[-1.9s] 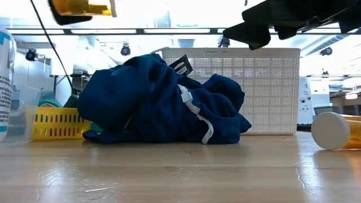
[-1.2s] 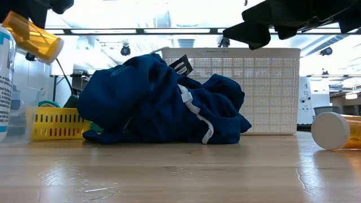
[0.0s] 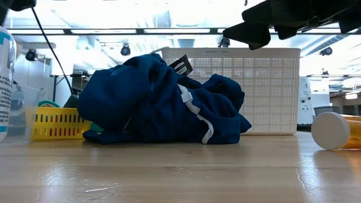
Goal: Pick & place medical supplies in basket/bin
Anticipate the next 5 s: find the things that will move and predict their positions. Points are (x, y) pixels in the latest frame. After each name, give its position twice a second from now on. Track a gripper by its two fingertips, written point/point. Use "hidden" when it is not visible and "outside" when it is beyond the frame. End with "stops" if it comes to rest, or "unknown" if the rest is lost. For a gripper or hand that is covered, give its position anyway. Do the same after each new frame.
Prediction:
robot's left gripper: outside outside outside outside outside outside outside outside (25, 45)/(41, 22) (34, 17)/outside outside

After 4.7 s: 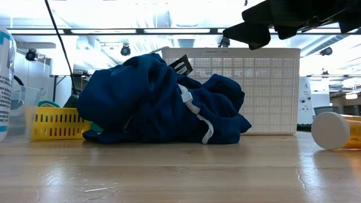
white bottle with teal label: (3, 83) (3, 83) (3, 83) (3, 83) (3, 83) (4, 83) (7, 64) hidden hidden hidden hidden
robot's left gripper: (29, 2)/outside outside outside outside outside outside outside outside outside outside outside

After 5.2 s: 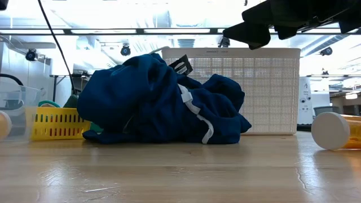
robot's left gripper: outside outside outside outside outside (45, 23)/outside outside outside outside stops

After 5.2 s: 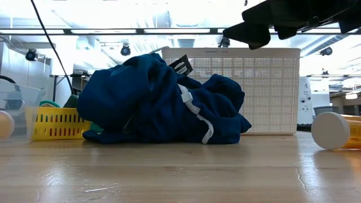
amber pill bottle with white cap: (342, 131) (342, 131) (342, 131) (342, 131) (342, 131) (342, 131) (342, 131) (341, 131) (335, 122) (272, 74) (216, 41)
robot's right gripper: (241, 17)/(223, 34) (240, 17)/(222, 32) (230, 6)/(216, 24) (273, 48)/(249, 61) (329, 94)/(292, 98) (344, 123)/(303, 120) (353, 142)/(309, 136) (345, 141)/(315, 137) (340, 136)/(310, 133) (259, 69)/(246, 77) (177, 5)/(180, 25)

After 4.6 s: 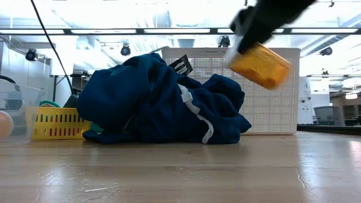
amber pill bottle with white cap: (257, 63) (206, 35) (154, 18) (88, 43) (54, 71) (51, 96) (50, 115) (49, 120) (53, 122) stops
robot's right gripper: (236, 51)/(226, 62) outside/(174, 14) outside/(151, 9) (66, 8)/(92, 28) (30, 37)/(61, 56) (31, 64)/(61, 78) (29, 82)/(58, 95) (29, 87)/(58, 99) (27, 84)/(58, 98) (20, 81)/(64, 101) (20, 81)/(64, 101)

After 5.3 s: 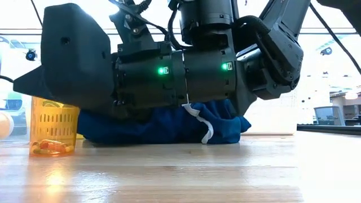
robot's left gripper: outside outside outside outside outside outside outside outside outside outside (97, 28)/outside
robot's right gripper: (23, 82)/(68, 98) (59, 61)/(107, 67) (126, 40)/(159, 44) outside/(233, 8) outside outside outside stops

